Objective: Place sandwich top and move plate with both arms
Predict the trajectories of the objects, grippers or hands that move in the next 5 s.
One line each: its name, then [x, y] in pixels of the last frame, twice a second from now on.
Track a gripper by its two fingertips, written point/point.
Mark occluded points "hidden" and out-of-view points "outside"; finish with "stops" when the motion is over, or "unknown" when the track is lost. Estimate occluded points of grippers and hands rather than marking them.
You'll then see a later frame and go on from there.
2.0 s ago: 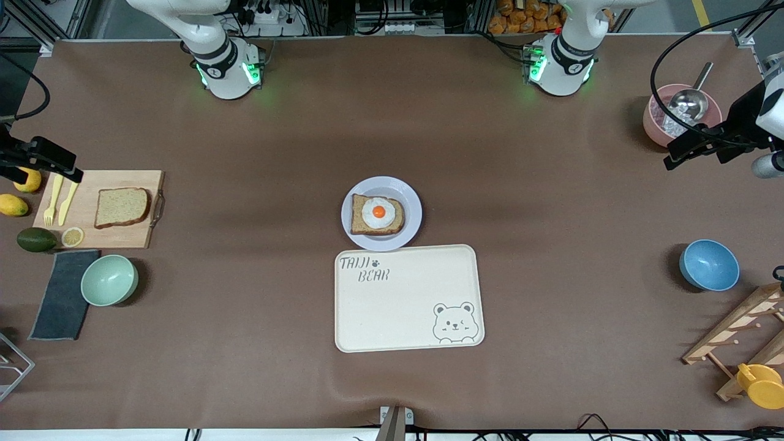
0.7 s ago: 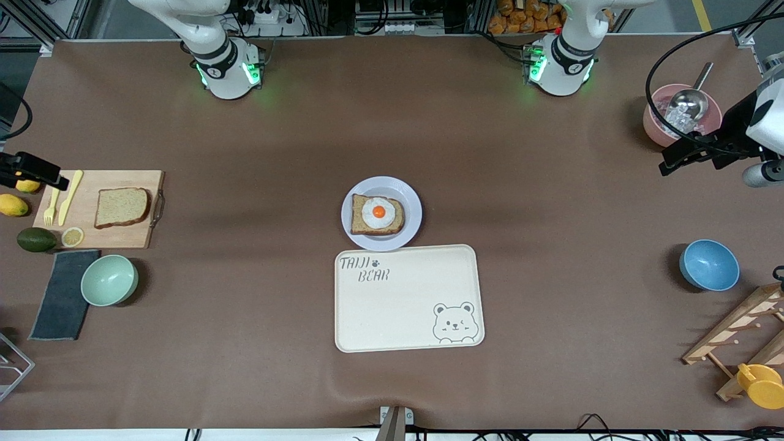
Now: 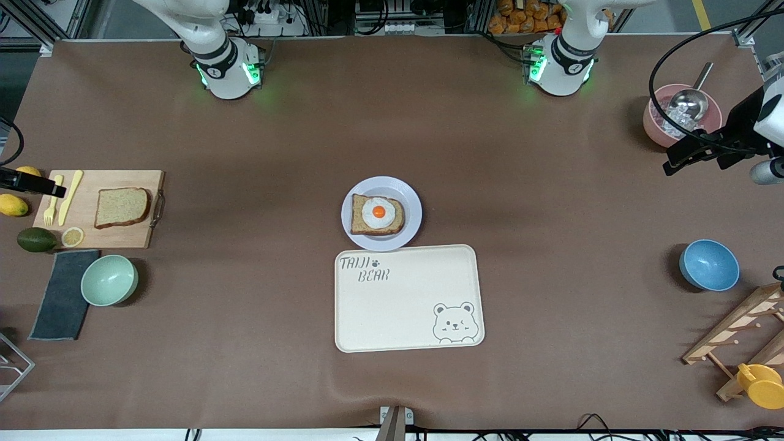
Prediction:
robot's right gripper: [23, 186]/[62, 193] [26, 194]/[63, 198] [38, 200]/[70, 200] [43, 209]/[73, 206] [57, 214]/[81, 210] [69, 215]/[90, 210] [79, 214]/[97, 209] [90, 215]/[102, 211] [91, 215]/[102, 211] [97, 213]/[98, 213] [99, 212]/[100, 212]

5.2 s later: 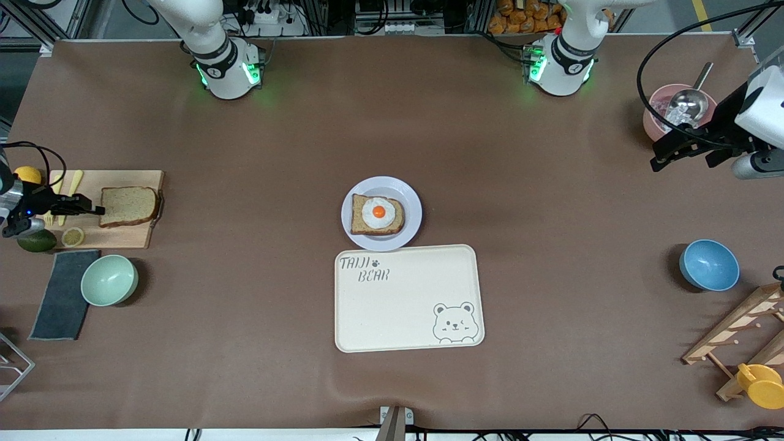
plain bread slice: [127, 206] [128, 203] [129, 201] [130, 201] [132, 201] [143, 204] [167, 208] [207, 214] [247, 217] [287, 215] [323, 212]
robot's left gripper: [655, 167]/[705, 163] [657, 168]/[707, 164] [658, 169]/[708, 164] [655, 171]/[704, 166] [655, 171]/[704, 166] [654, 171]/[704, 167] [645, 171]/[695, 168] [633, 173]/[682, 171] stops
robot's right gripper: [102, 211]/[102, 211] [98, 208]/[98, 208] [99, 205]/[100, 205] [101, 206]/[101, 206] [103, 206]/[103, 205] [109, 208]/[109, 208] [139, 215]/[139, 215] [180, 220]/[180, 220] [217, 222]/[218, 222] [268, 216]/[269, 216] [299, 213]/[299, 213]

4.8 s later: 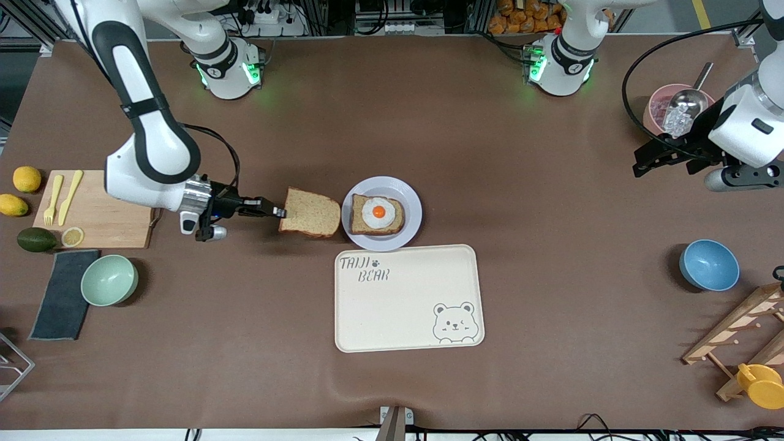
plain bread slice: [310, 213] [341, 210] [359, 207] [373, 203] [378, 205] stops
robot's left gripper: [637, 173]/[686, 170] [631, 176]/[679, 173] [627, 180]/[674, 178] [632, 178]/[680, 174] [635, 177]/[682, 174] [630, 192]/[677, 189] [614, 207]/[660, 205] [603, 213]/[647, 212] [567, 221]/[608, 217] [530, 226]/[562, 223] [532, 215]/[556, 220]
robot's right gripper: [285, 214]/[285, 214] [317, 210]/[318, 210] [335, 206]/[335, 206] [349, 200]/[350, 200] [356, 202]/[356, 202] [355, 203]/[357, 203] [352, 205]/[360, 204] [345, 212]/[355, 211] [327, 223]/[336, 222] [297, 231]/[308, 231] [216, 233]/[231, 232]

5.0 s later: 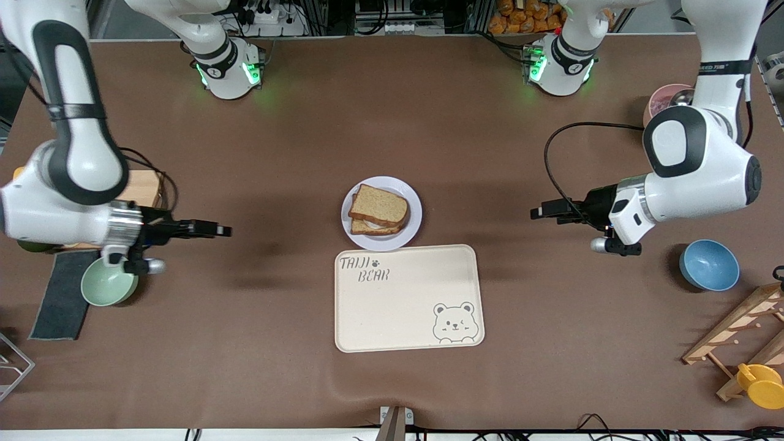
plain bread slice: [379, 206] [379, 206] [379, 206] [379, 206] [379, 206] [379, 206] [379, 206] [378, 206] [376, 213] [373, 218] [371, 221]
round white plate: [381, 213] [381, 213] [381, 213] [381, 213] [381, 213] [381, 213] [381, 213] [380, 214] [379, 221] [377, 226] [375, 230]
browned bread slice: [377, 214] [377, 214] [377, 214] [377, 214] [377, 214] [377, 214] [377, 214] [376, 216] [375, 222] [373, 228] [371, 232]
fried egg: [379, 212] [379, 212] [379, 212] [379, 212] [379, 212] [379, 212] [378, 212] [377, 213] [376, 220] [374, 226] [372, 230]
robot's left gripper: [531, 215]/[556, 219] [503, 209]/[521, 214] [476, 201]/[488, 208] [447, 200]/[459, 207] [432, 204]/[444, 211] [418, 211]/[427, 217] [409, 215]/[415, 220] [409, 219]/[409, 220] [408, 224]/[408, 225] [407, 230]/[408, 231] [408, 233]/[408, 234]
robot's right gripper: [213, 233]/[229, 232] [142, 227]/[170, 223] [70, 185]/[108, 179] [52, 169]/[94, 163] [72, 171]/[118, 167] [49, 174]/[97, 171] [42, 181]/[91, 177] stops

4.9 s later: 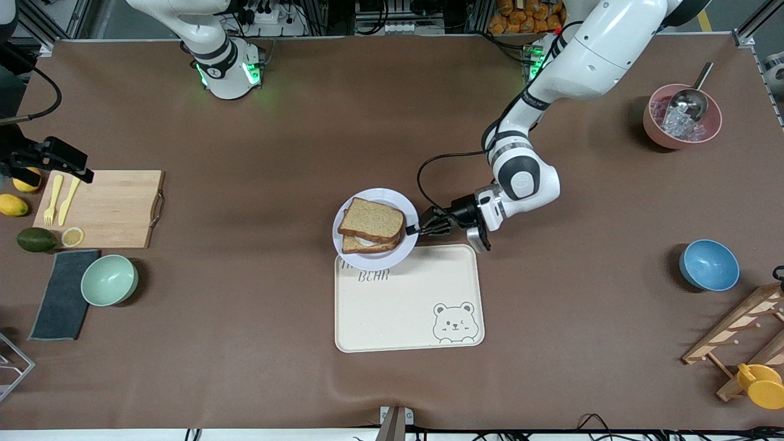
plain bread slice: [371, 221] [372, 227] [380, 243] [403, 268] [411, 278] [410, 279] [415, 285] stops
round white plate: [375, 229] [375, 235] [383, 250] [405, 274] [414, 283] [414, 286] [417, 292] stops
browned bread slice: [371, 232] [372, 238] [377, 254] [399, 278] [407, 287] [408, 289] [411, 295] stops
fried egg: [372, 229] [373, 235] [379, 252] [402, 276] [410, 285] [410, 287] [414, 292] stops
robot's left gripper: [407, 232]/[407, 233] [409, 236]/[409, 236] [418, 249]/[418, 250] [445, 273]/[445, 273] [447, 283]/[447, 283] [442, 284]/[443, 284] [450, 292]/[450, 292] [450, 293]/[456, 296] [454, 293]/[462, 298] [462, 294]/[472, 296] [480, 293]/[497, 294]

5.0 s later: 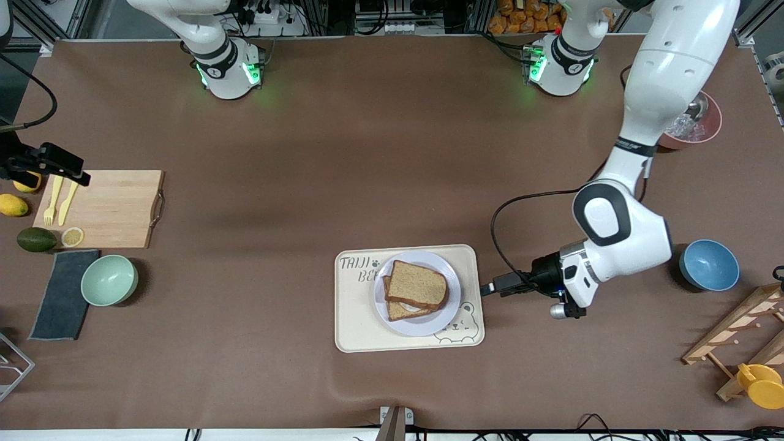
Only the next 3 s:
robot's left gripper: [481, 293]/[498, 294] [523, 263]/[550, 268] [587, 225]/[626, 232] [619, 202]/[666, 205] [651, 186]/[701, 186] [680, 155]/[732, 153] [678, 147]/[730, 145]
robot's right gripper: [38, 183]/[86, 181] [38, 183]/[86, 181] [36, 183]/[85, 181] [19, 178]/[68, 178] [22, 178]/[72, 177] stops

